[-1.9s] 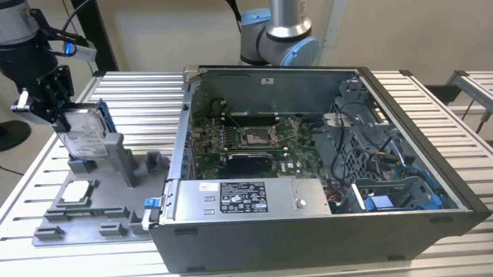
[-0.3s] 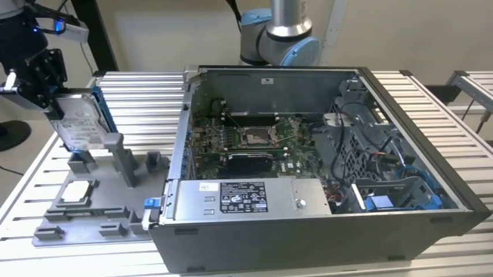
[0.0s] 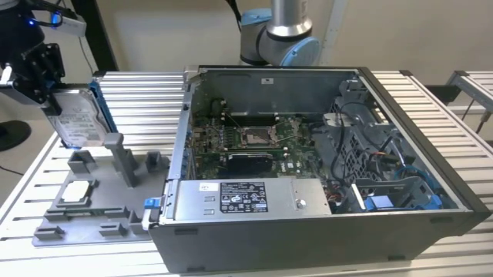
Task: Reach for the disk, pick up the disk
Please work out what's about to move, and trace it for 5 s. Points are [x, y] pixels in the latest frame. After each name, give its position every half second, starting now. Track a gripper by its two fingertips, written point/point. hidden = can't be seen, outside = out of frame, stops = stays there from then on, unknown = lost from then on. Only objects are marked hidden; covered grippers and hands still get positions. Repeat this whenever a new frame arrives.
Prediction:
hard disk in blue caddy: [82, 117] [79, 111] [76, 106] [74, 100] [70, 93] [67, 86] [63, 77] [58, 68] [54, 60] [50, 52] [48, 49]
gripper: [60, 111]/[60, 111] [57, 105]/[57, 105] [54, 99]/[54, 99] [50, 93]/[50, 93] [46, 86]/[46, 86] [42, 78]/[42, 78] [37, 69]/[37, 69] [31, 60]/[31, 60] [26, 51]/[26, 51] [21, 42]/[21, 42] [19, 39]/[19, 39]

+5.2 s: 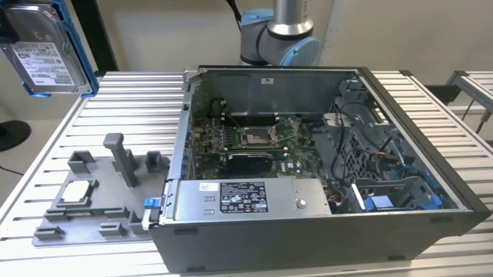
hard disk in blue caddy: [48, 48] [50, 48] [54, 48] [63, 48] [72, 48] [80, 48] [90, 48] [99, 48] [108, 48] [117, 48] [126, 48]
gripper: [19, 39]/[19, 39] [21, 39]/[21, 39] [27, 39]/[27, 39] [36, 39]/[36, 39] [49, 38]/[49, 38] [58, 38]/[58, 38] [69, 38]/[69, 38] [79, 38]/[79, 38] [90, 38]/[90, 38] [100, 38]/[100, 38] [111, 38]/[111, 38]

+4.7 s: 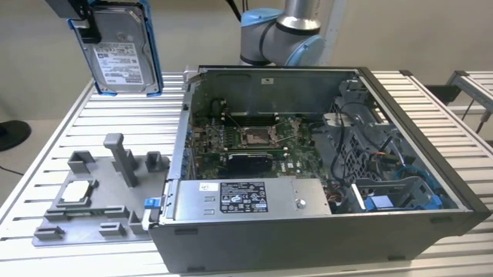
hard disk in blue caddy: [121, 48] [130, 48] [139, 48] [149, 48] [158, 48] [166, 48] [173, 48] [181, 48] [189, 48] [197, 48] [205, 48]
gripper: [104, 38]/[104, 38] [115, 38]/[115, 38] [125, 38]/[125, 38] [135, 38]/[135, 38] [144, 38]/[144, 38] [153, 38]/[153, 38] [162, 38]/[162, 38] [171, 38]/[171, 38] [179, 38]/[179, 38] [188, 38]/[188, 38] [196, 38]/[196, 38]

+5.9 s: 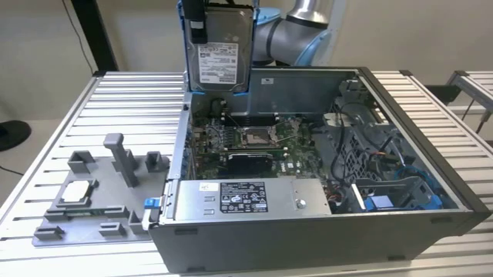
hard disk in blue caddy: [220, 48] [229, 49] [237, 49] [245, 49] [253, 49] [261, 49] [270, 49] [278, 49] [286, 49] [292, 49] [296, 50]
gripper: [212, 38]/[212, 38] [220, 38]/[220, 38] [229, 38]/[229, 38] [237, 38]/[237, 38] [246, 38]/[246, 38] [254, 38]/[254, 38] [262, 38]/[262, 38] [270, 38]/[270, 38] [278, 38]/[278, 38] [284, 38]/[284, 38] [289, 38]/[289, 38]

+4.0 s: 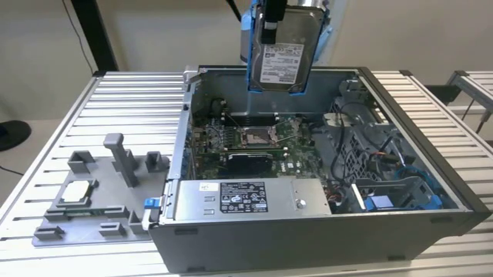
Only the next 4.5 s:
hard disk in blue caddy: [286, 49] [292, 49] [296, 50] [299, 51] [301, 51] [302, 50] [303, 48] [305, 43] [310, 42] [317, 41]
gripper: [278, 38]/[278, 38] [284, 38]/[284, 38] [289, 38]/[289, 38] [291, 39]/[291, 39] [293, 41]/[293, 41] [294, 41]/[294, 41] [295, 36]/[295, 36] [297, 31]/[297, 31] [303, 29]/[303, 29] [309, 29]/[309, 29]

